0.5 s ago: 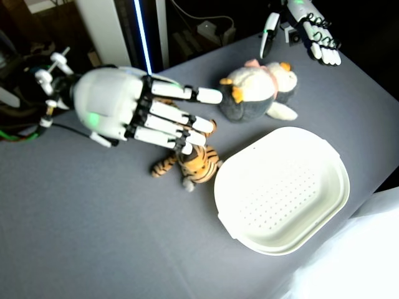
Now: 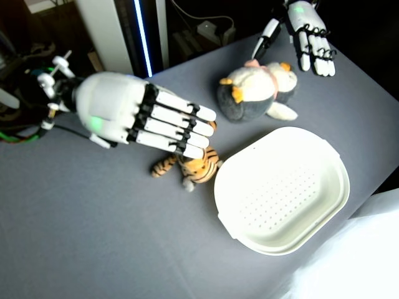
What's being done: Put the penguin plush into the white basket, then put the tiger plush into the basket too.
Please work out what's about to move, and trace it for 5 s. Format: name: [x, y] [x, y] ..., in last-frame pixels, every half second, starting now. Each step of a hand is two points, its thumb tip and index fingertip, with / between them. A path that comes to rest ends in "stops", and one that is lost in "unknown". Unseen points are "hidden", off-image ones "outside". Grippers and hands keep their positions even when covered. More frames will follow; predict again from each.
penguin plush: [257, 91] [259, 84] [261, 77] [298, 97] [316, 123] [317, 137] [319, 143] stops
striped tiger plush: [185, 142] [185, 142] [185, 142] [185, 142] [185, 142] [185, 142] [185, 142] [185, 142] [180, 144] [176, 138] [213, 156]
left robot hand: [178, 102]/[216, 116] [175, 104]/[215, 118] [171, 106]/[214, 119] [170, 107]/[213, 120] [169, 108]/[212, 121] [166, 103]/[212, 111] [161, 94]/[213, 92] [160, 104]/[204, 110] [161, 113]/[194, 120] [165, 106]/[193, 111] [204, 116]/[236, 112]
right robot hand: [254, 60]/[305, 70] [260, 57]/[296, 74] [266, 54]/[287, 79] [297, 66]/[327, 96] [311, 92]/[349, 122] [299, 96]/[345, 116] [278, 82]/[337, 84] [269, 60]/[345, 36] [268, 59]/[344, 33] stops

